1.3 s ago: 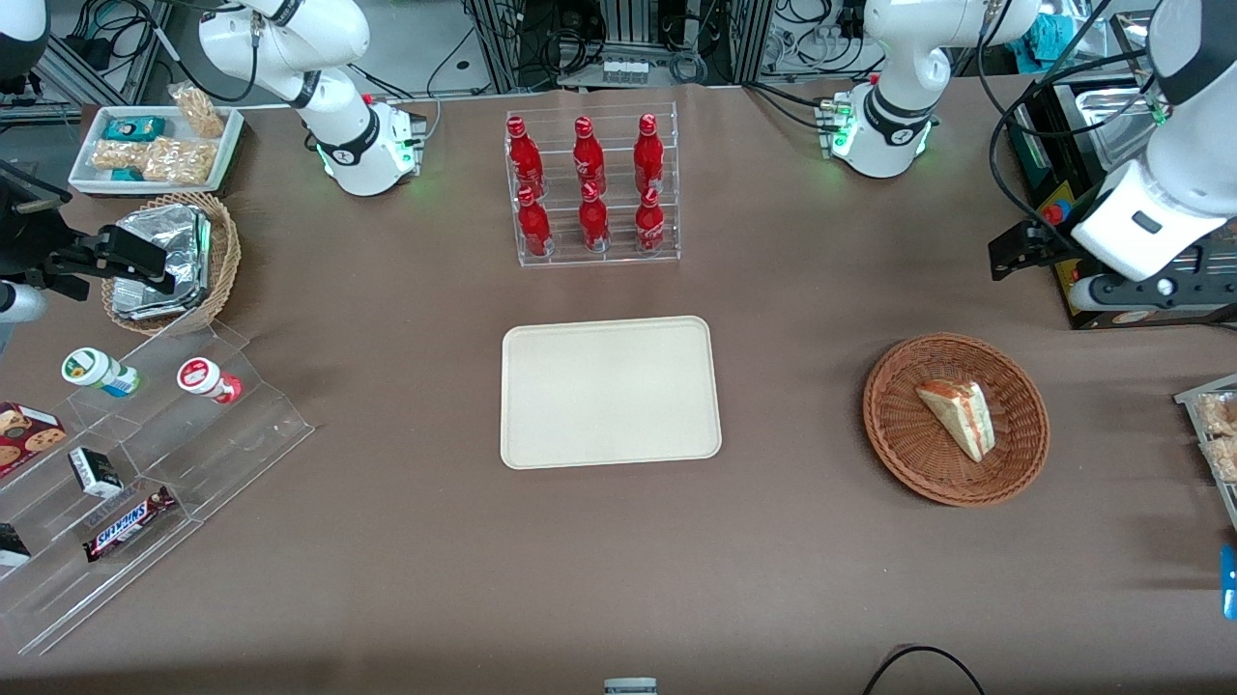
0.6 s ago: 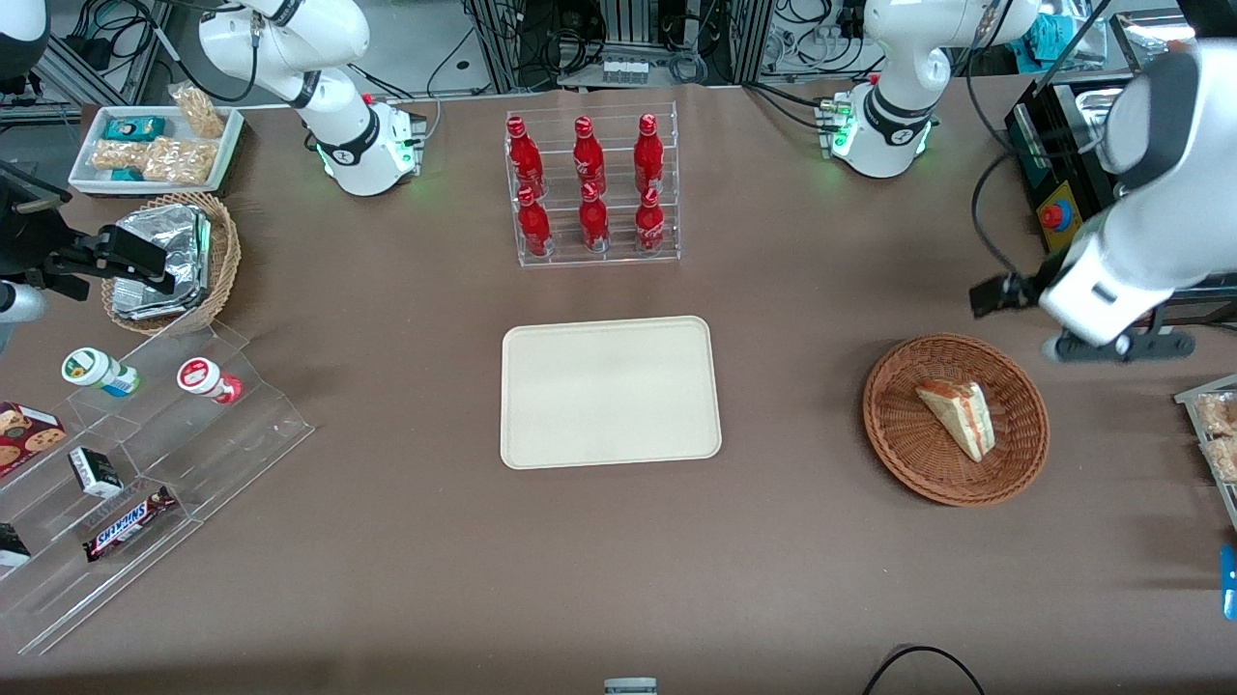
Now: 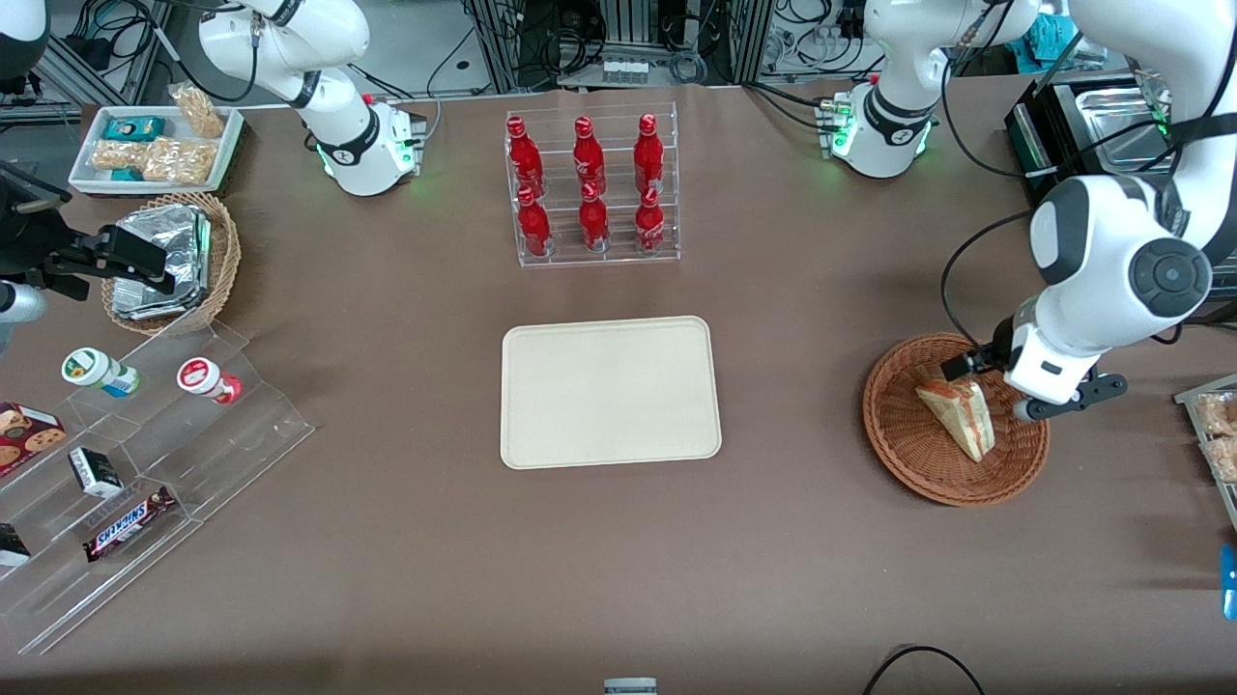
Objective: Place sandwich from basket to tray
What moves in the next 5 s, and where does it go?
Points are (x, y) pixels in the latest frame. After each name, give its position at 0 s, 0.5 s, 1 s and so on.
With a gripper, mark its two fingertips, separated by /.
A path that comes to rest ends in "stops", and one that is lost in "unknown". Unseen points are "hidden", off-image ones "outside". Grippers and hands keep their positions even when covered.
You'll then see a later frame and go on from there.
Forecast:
triangular sandwich: (959, 415) (959, 415) (959, 414) (960, 409) (868, 406) (734, 400) (641, 391) (617, 387) stops
gripper: (949, 375)/(1004, 356) (958, 403)/(1000, 370) (948, 410)/(982, 383) (969, 393)/(977, 386) (883, 381)/(892, 379) (730, 362)/(739, 361) (627, 359)/(634, 358) (609, 361)/(618, 360) (587, 367)/(632, 360) (664, 348)/(723, 332) (800, 348)/(864, 336)

